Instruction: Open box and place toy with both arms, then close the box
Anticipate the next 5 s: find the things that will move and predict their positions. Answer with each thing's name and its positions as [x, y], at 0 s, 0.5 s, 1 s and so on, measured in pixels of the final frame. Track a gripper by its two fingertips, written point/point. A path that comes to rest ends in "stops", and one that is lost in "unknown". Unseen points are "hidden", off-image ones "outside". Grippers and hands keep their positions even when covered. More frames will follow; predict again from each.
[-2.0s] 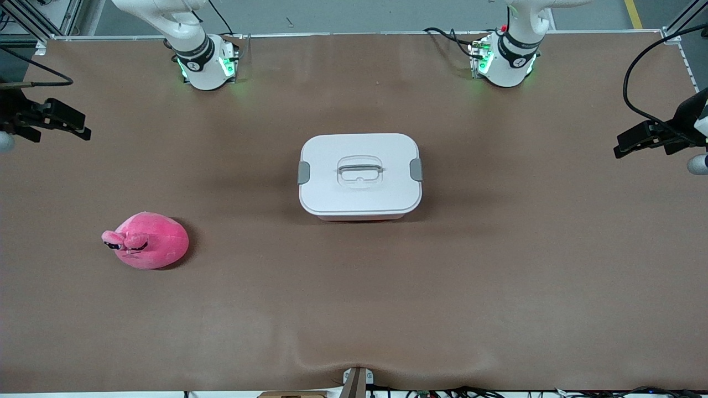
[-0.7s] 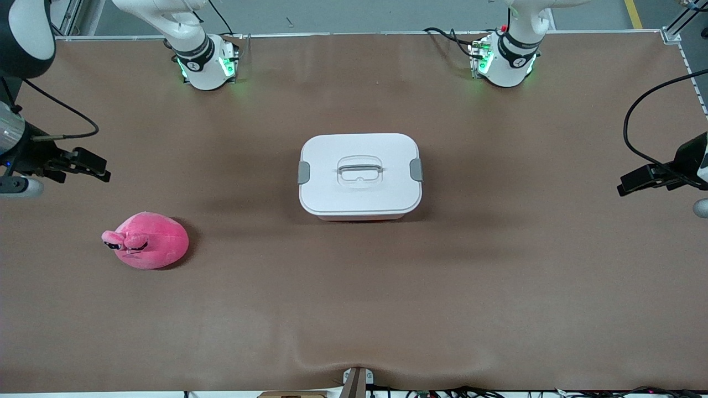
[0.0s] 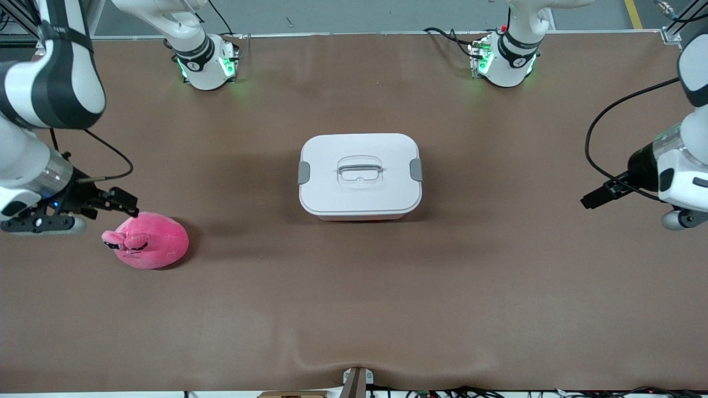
robot's left gripper: [586, 204]/[621, 186] [536, 206]/[565, 180] [492, 206]/[513, 174] [442, 199]/[451, 162] [410, 194]/[411, 158] [391, 185]/[389, 151] [372, 181]/[368, 148] [359, 178]/[356, 148] [360, 185]/[357, 160] [359, 175]/[359, 173] [359, 173]/[359, 171]
robot's right gripper: [96, 215]/[135, 214] [95, 236]/[131, 236] [102, 232]/[139, 231] [108, 233]/[145, 232] [108, 233]/[145, 232] [101, 231]/[139, 230] [110, 226]/[148, 222] [114, 240]/[151, 227] [122, 247]/[156, 233] [121, 249]/[155, 235] [126, 247]/[148, 237]

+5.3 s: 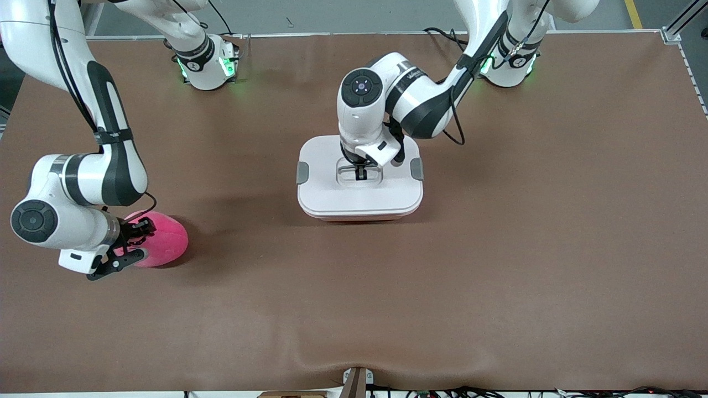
white box lid with grey handle: [360, 176] [373, 183] [387, 190] [417, 207] [466, 229] [505, 235] [525, 237] stops
pink plush toy: [147, 239] [151, 244] [154, 250] [170, 263] [210, 237] [262, 205] [299, 178] [305, 160] [307, 152] [311, 152] [354, 170]
robot's left gripper: [359, 171]/[359, 168] [361, 170]/[361, 168] [385, 184]/[385, 181] [418, 203]/[417, 201] [468, 226]/[467, 224] [510, 234]/[510, 231] [531, 236]/[531, 233] stops
robot's right gripper: [127, 243]/[149, 233] [133, 237]/[141, 232] [132, 246]/[138, 242] [151, 254]/[155, 250] [199, 220]/[202, 215] [265, 182]/[265, 178] [304, 152]/[302, 149] [317, 135]/[315, 132] [317, 127]/[315, 124] [323, 129]/[316, 119] [336, 130]/[319, 108]

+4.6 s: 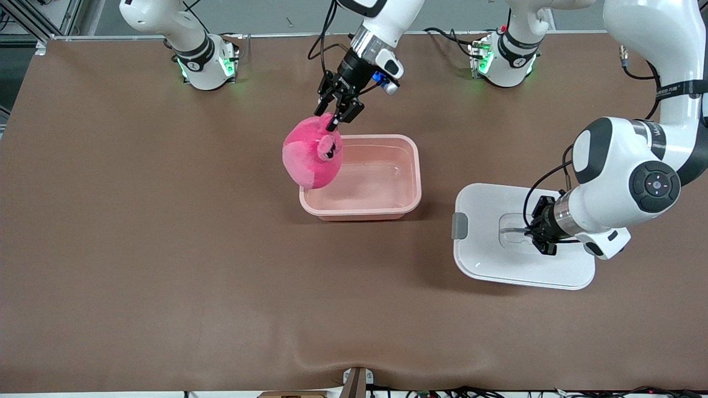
white box lid with grey handle: [523, 235] [523, 235] [523, 235] [519, 235] [505, 233] [483, 227] [454, 216] [428, 205] [410, 196] [390, 189] [374, 183]
pink plush toy: [312, 153] [367, 176] [371, 179] [371, 179] [371, 179] [371, 179] [371, 179] [371, 179] hidden hidden hidden
robot's left gripper: [529, 234]/[529, 232] [528, 234]/[528, 231] [528, 234]/[528, 231] [528, 234]/[528, 231] [512, 232]/[512, 229] [489, 226]/[489, 224] [452, 212]/[451, 209] [430, 201]/[429, 199] [409, 192]/[409, 189] [390, 185]/[390, 182] [373, 179]/[373, 177]
robot's right gripper: [328, 130]/[317, 116] [335, 130]/[318, 108] [296, 145]/[291, 121] [212, 176]/[232, 145] [171, 204]/[199, 174] [148, 210]/[179, 186] [88, 200]/[125, 184] [74, 173]/[115, 164] [47, 158]/[92, 153] [35, 137]/[81, 137] [32, 136]/[75, 139]

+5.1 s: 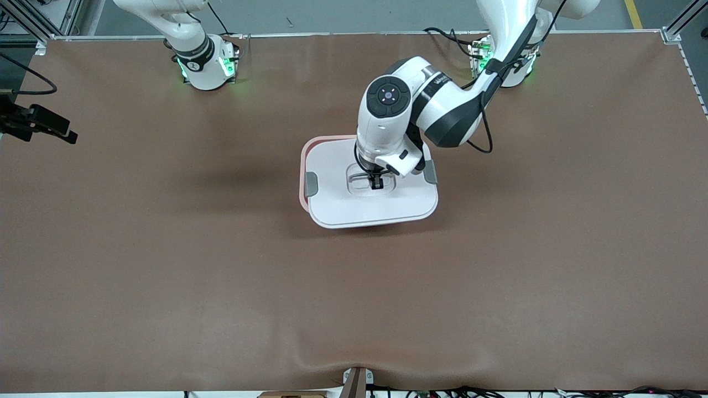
robot's left gripper: [371, 178]/[371, 175] [362, 171]/[361, 169] [360, 173]/[360, 170] [359, 174]/[359, 172] [358, 172]/[358, 170] stops
robot's right gripper: [32, 137]/[74, 139] [34, 141]/[77, 142] [48, 135]/[90, 140] [49, 134]/[91, 140] [49, 134]/[91, 140] [48, 134]/[90, 140] [50, 135]/[92, 140] [49, 136]/[91, 142] [39, 137]/[84, 141] stops

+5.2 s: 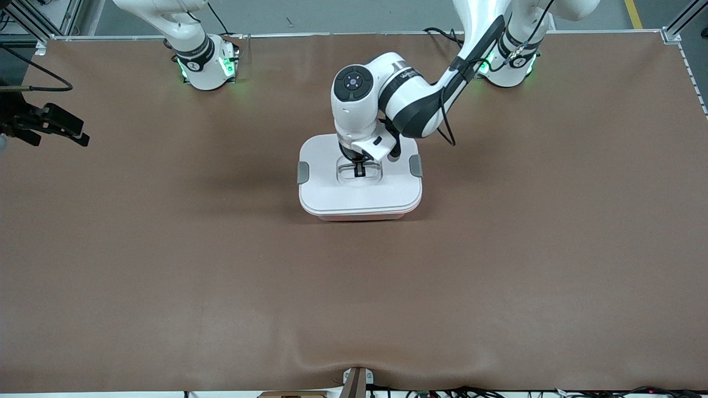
robot's left gripper: [359, 169]/[358, 166] [359, 170]/[359, 167] [359, 170]/[359, 168] [359, 170]/[359, 167] [361, 172]/[361, 165] [361, 179]/[360, 150] [387, 199]/[387, 166] [440, 206]/[446, 171] [495, 220]/[506, 185] [562, 225]/[578, 192] [584, 203]/[611, 175]

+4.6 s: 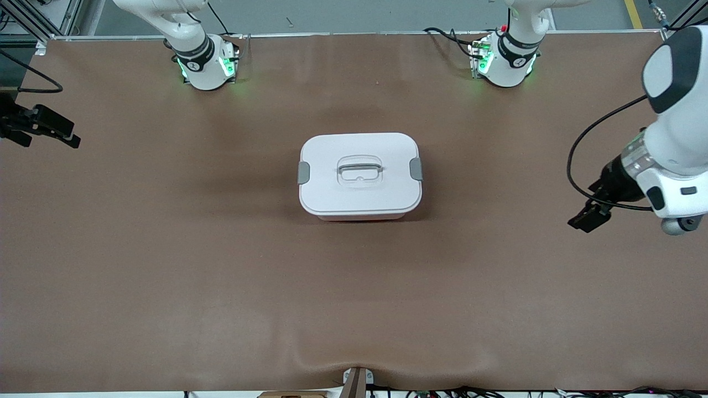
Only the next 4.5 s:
robot's left gripper: [574, 225]/[593, 193] [585, 192]/[617, 167] [624, 167]/[667, 152] [633, 141]/[682, 136] [618, 132]/[665, 128] stops

